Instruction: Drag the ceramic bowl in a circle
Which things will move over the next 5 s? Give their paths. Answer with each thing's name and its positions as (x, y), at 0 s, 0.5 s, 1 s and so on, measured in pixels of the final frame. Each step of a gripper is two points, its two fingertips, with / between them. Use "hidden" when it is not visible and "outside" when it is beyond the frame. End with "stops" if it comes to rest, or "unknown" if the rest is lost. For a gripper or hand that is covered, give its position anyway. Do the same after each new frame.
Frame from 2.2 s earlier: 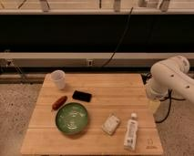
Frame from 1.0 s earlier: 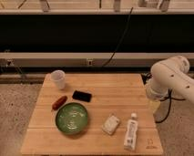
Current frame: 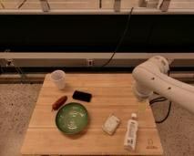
robot's right gripper: (140, 113)/(133, 91) (131, 113)/(122, 92) (126, 113)/(114, 93) (118, 115)/(103, 97) (114, 115)/(98, 98) (111, 116)/(93, 101) (110, 117)/(91, 103) (108, 119)/(88, 107) (103, 122)/(82, 112) (99, 124)/(79, 115) (97, 123)/(76, 115)

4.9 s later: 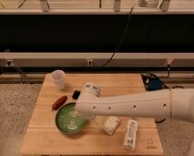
robot's right gripper: (97, 123)/(76, 115) (95, 123)/(74, 116) (94, 124)/(73, 117) (93, 124)/(72, 118) (93, 124)/(72, 118) (92, 123)/(71, 118) (92, 123)/(71, 119) (92, 123)/(71, 119) (92, 124)/(71, 120) (91, 125)/(71, 121) (91, 125)/(72, 122)

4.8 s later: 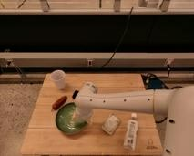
green ceramic bowl: (72, 118) (72, 118) (67, 118) (65, 118) (65, 119) (65, 121) (63, 122) (60, 121) (61, 119) (63, 118) (65, 119)
robot's right gripper: (90, 125)/(72, 122) (89, 124)/(72, 121) (84, 123)/(78, 122) (80, 119)/(78, 119) (82, 122)/(80, 122) (82, 123)/(80, 123) (80, 124)/(78, 124) (77, 123)/(75, 122) (77, 120)/(75, 120) (78, 119)/(76, 119) (81, 123)/(79, 122)

